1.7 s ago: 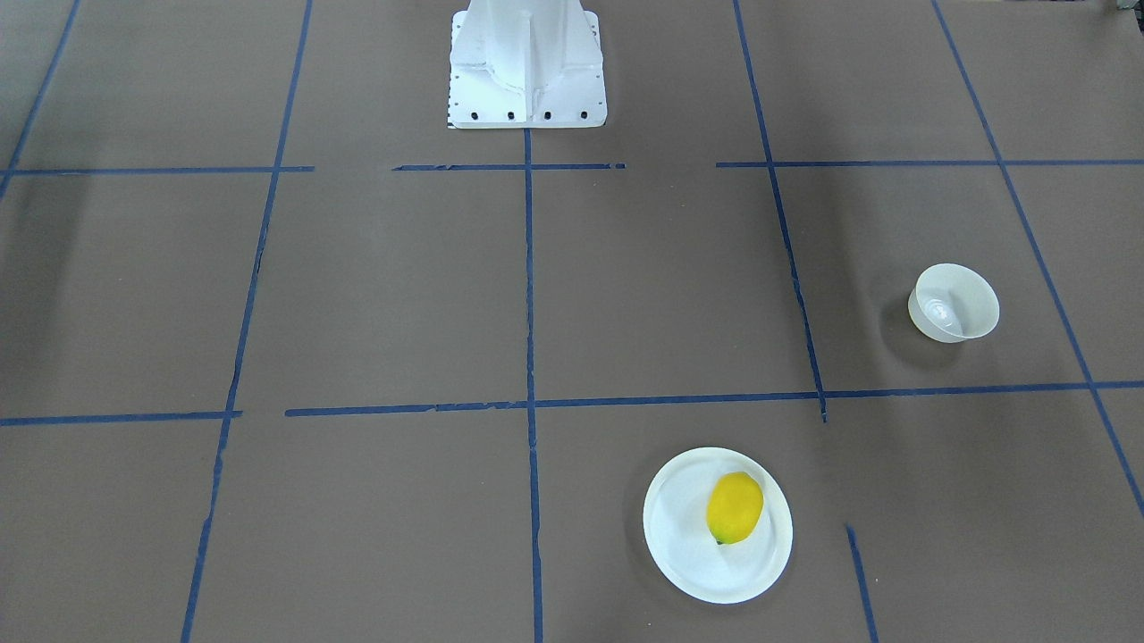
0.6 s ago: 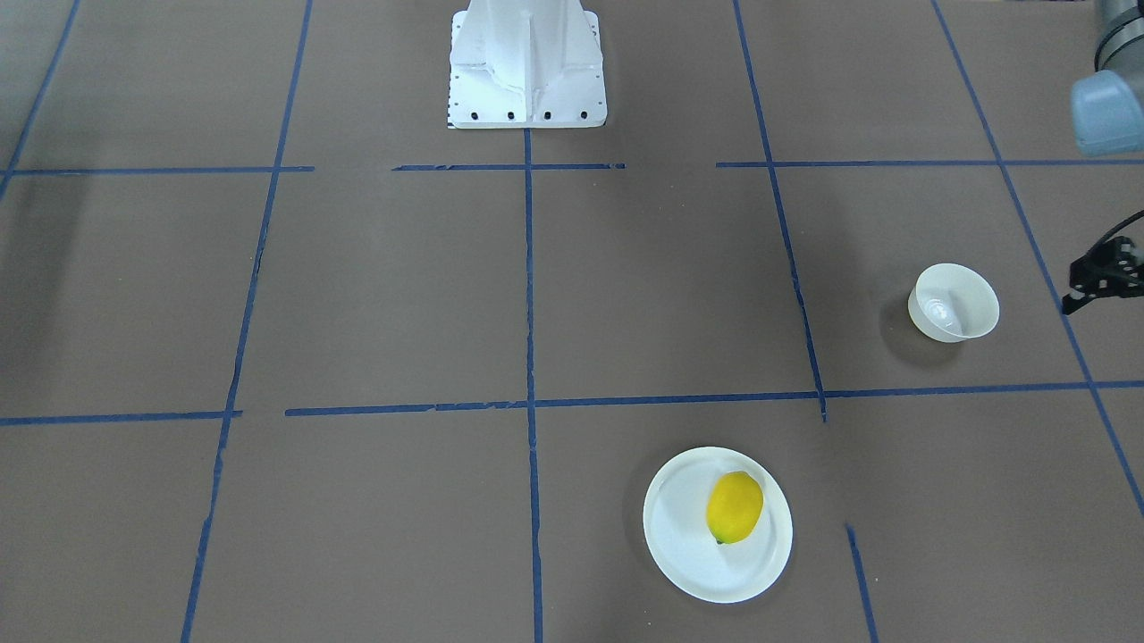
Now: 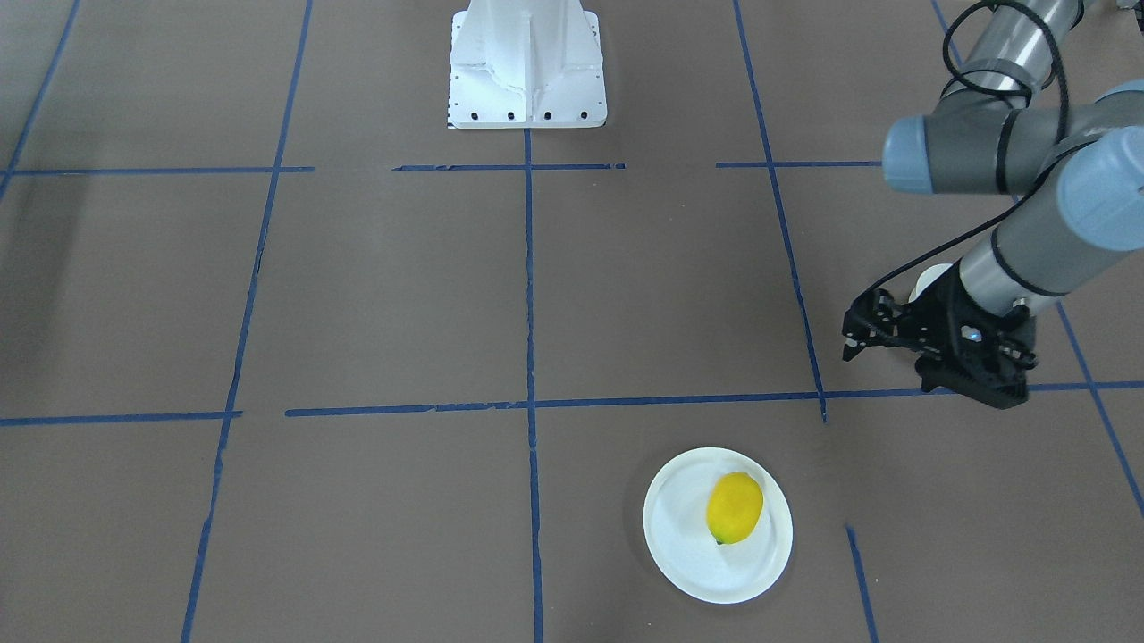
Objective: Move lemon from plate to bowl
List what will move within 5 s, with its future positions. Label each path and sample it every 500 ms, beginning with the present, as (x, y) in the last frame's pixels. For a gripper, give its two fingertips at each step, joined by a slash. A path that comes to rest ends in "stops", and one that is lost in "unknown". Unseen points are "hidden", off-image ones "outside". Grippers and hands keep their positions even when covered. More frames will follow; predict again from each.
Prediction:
yellow lemon: (735, 507) (735, 507) (735, 507) (737, 512) (745, 514) (841, 433) (933, 355) (958, 330) (982, 305) (973, 301) (956, 302)
robot's left gripper: (926, 386)/(853, 357) (834, 480)/(761, 454) (778, 516)/(710, 491) (766, 525)/(701, 502) (763, 530)/(717, 513) (855, 492)/(807, 476) (950, 360)/(903, 348) (1000, 302)/(955, 295) (1000, 303)/(957, 298) (1003, 308)/(945, 298) (1005, 305)/(944, 291)

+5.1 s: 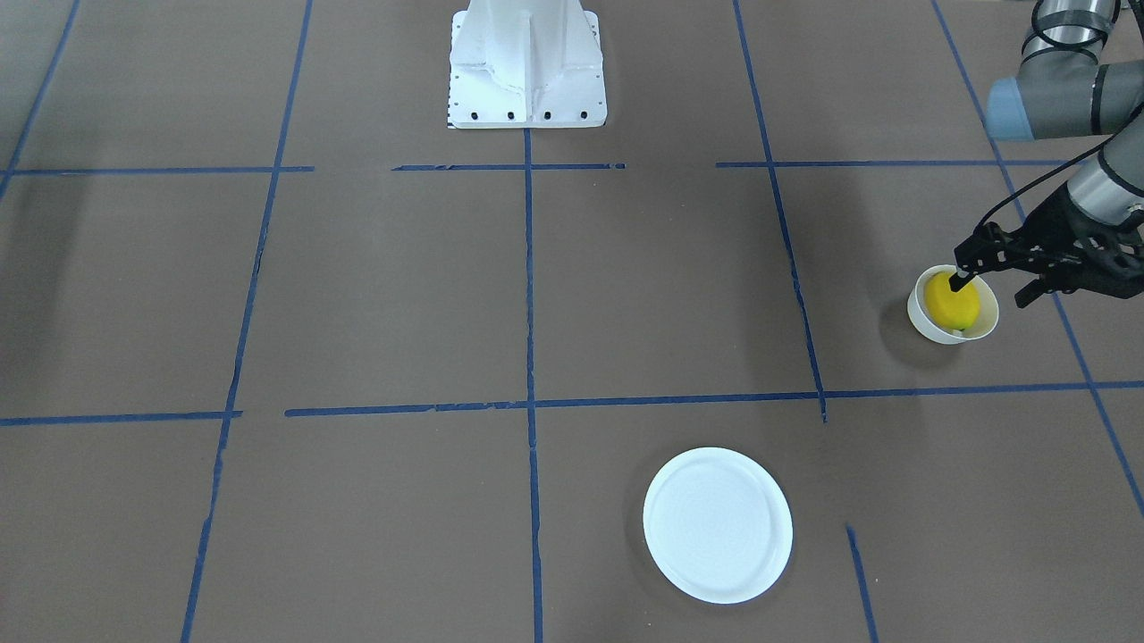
robot's left gripper: (1013, 305)/(952, 289) (1127, 304)/(1056, 285) outside outside outside stops

